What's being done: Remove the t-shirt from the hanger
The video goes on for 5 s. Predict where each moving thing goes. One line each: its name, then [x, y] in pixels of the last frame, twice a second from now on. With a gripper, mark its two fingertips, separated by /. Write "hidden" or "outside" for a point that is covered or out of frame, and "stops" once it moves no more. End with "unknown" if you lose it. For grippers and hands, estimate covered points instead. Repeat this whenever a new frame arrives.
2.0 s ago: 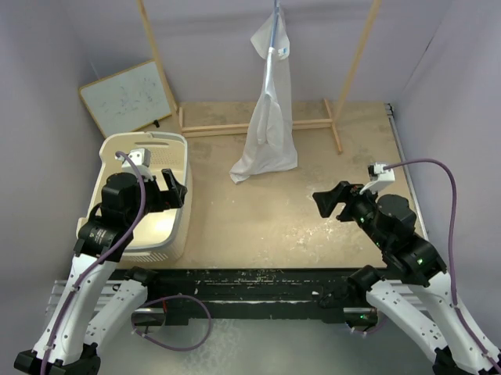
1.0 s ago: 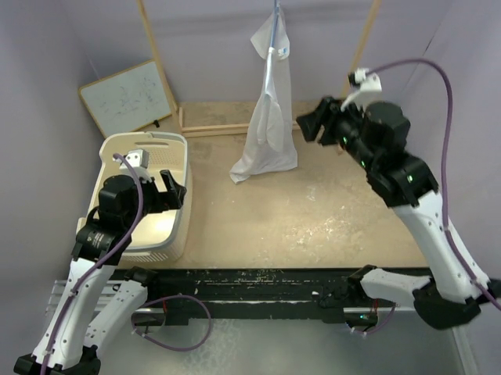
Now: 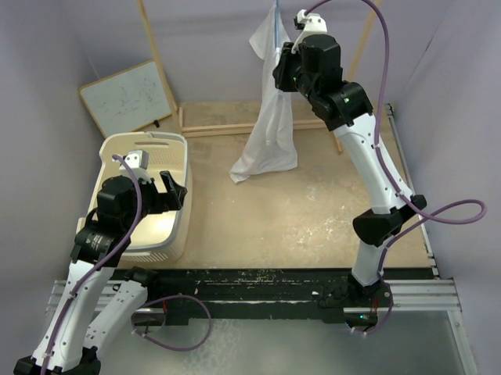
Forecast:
white t-shirt: [270, 112] [273, 108] [281, 108] [293, 112] [302, 134] [304, 184] [284, 224] [281, 227] [271, 225] [260, 222] [252, 224]
blue hanger: [276, 39] [279, 38] [289, 43] [296, 46] [297, 73] [278, 139] [260, 185] [258, 190] [260, 186] [262, 181] [264, 181]
robot's left gripper: [158, 190]/[185, 189] [158, 190]/[185, 189] [157, 186]/[185, 188] [161, 185]/[188, 191] [167, 184]/[192, 194] [180, 157]/[201, 184] [208, 158]/[217, 191] [217, 173]/[219, 198] [219, 186]/[219, 186] [210, 185]/[210, 185] [206, 195]/[206, 195]
robot's right gripper: [275, 69]/[280, 69] [284, 67]/[284, 67] [306, 44]/[306, 44] [311, 46]/[311, 46] [335, 71]/[335, 71] [331, 160]/[331, 160] [327, 202]/[327, 202] [327, 208]/[327, 208] [329, 205]/[337, 192] [341, 208]/[364, 193] [338, 200]/[362, 188]

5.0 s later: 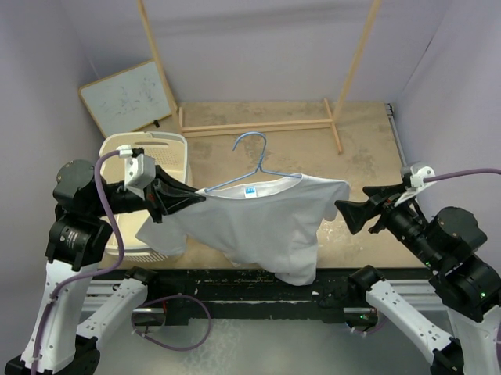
white t-shirt: [252, 224] [252, 224] [248, 223] [251, 222] [237, 226] [228, 225] [230, 227] [232, 231] [234, 232] [244, 225] [233, 224]
blue hanger: [264, 181] [262, 181] [258, 184] [245, 187] [241, 189] [239, 182] [239, 186] [240, 195] [240, 199] [239, 190] [239, 179]
robot's left gripper: [206, 195]/[206, 195] [202, 195]/[202, 195] [198, 201]/[198, 201] [188, 210]/[188, 210] [179, 215]/[179, 215] [177, 211]/[177, 211] [175, 212]/[175, 212] [175, 219]/[175, 219] [175, 224]/[175, 224] [175, 220]/[175, 220] [168, 215]/[168, 215]
robot's right gripper: [337, 200]/[361, 188] [320, 211]/[343, 193] [336, 182]/[336, 182] [367, 173]/[367, 173] [345, 176]/[345, 176] [315, 183]/[324, 180] [315, 196]/[331, 182] [326, 198]/[346, 177] [328, 188]/[328, 188] [350, 163]/[350, 163] [341, 168]/[341, 168]

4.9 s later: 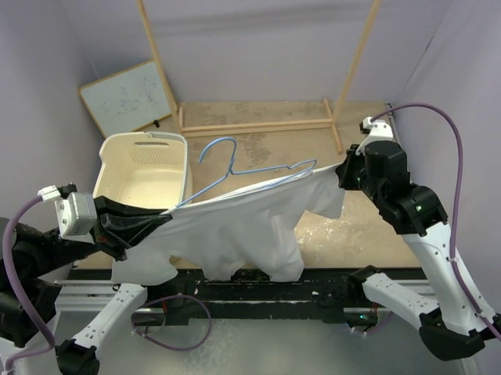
white t-shirt: [235, 223] [221, 230] [215, 236] [220, 233] [243, 216] [254, 218] stops
blue hanger: [236, 180] [256, 172] [272, 178] [275, 181] [312, 160] [320, 132] [323, 81] [316, 27] [305, 32] [310, 28] [306, 33]
robot's left gripper: [169, 216]/[169, 216] [188, 194]/[188, 194] [212, 190]/[212, 190] [215, 188]/[215, 188] [228, 161]/[230, 173] [205, 162]/[215, 172] [184, 181]/[197, 190] [187, 188]/[199, 198] [192, 186]/[206, 199] [207, 191]/[218, 198] [241, 221]/[260, 232]
robot's right gripper: [341, 168]/[341, 168] [333, 177]/[345, 173] [330, 190]/[342, 179] [320, 196]/[321, 194] [335, 189]/[335, 189] [333, 188]/[333, 188] [337, 112]/[337, 112] [324, 51]/[324, 51] [310, 54]/[310, 54] [306, 92]/[338, 91] [330, 150]/[361, 147]

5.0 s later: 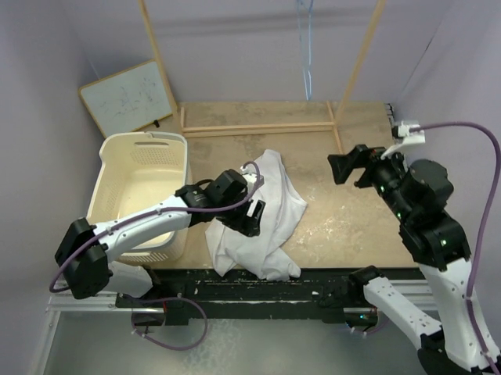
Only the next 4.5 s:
white t-shirt: [256, 219] [256, 219] [255, 218] [241, 203] [192, 148] [133, 156] [149, 207] [153, 220] stops
robot's left gripper: [241, 222]/[260, 232] [259, 216]/[280, 231] [254, 224]/[273, 238] [244, 213]/[244, 213] [173, 113]/[173, 113] [97, 139]/[98, 139] [132, 174]/[164, 173] [177, 176]/[206, 185] [195, 184]/[220, 198] [191, 184]/[217, 197]
robot's right gripper: [331, 155]/[362, 152] [334, 175]/[364, 172] [331, 179]/[360, 175] [331, 179]/[360, 175] [328, 179]/[356, 175] [325, 179]/[352, 175] [323, 181]/[351, 177] [322, 188]/[348, 185] [330, 179]/[359, 181] [329, 180]/[358, 183]

